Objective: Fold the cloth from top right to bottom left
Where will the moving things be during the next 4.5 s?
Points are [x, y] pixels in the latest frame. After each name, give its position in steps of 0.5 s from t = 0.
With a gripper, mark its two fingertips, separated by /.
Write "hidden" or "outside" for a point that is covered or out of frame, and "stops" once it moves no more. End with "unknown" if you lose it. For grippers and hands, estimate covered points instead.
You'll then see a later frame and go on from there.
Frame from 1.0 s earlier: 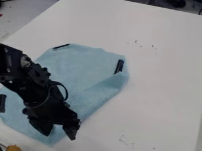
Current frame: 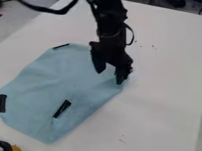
light blue cloth with black tabs: [63, 88] [63, 88] [63, 88] [63, 88] [63, 89] [60, 91] [50, 96] [40, 99] [36, 97] [36, 102]
black robot gripper: [99, 73]/[119, 84] [111, 65]/[129, 74] [109, 65]/[127, 71] [110, 67]/[126, 73] [113, 68]/[121, 72] [105, 70]/[110, 72] [62, 73]/[67, 74] [28, 87]/[32, 87] [23, 88]/[27, 87] [25, 87]/[32, 91]

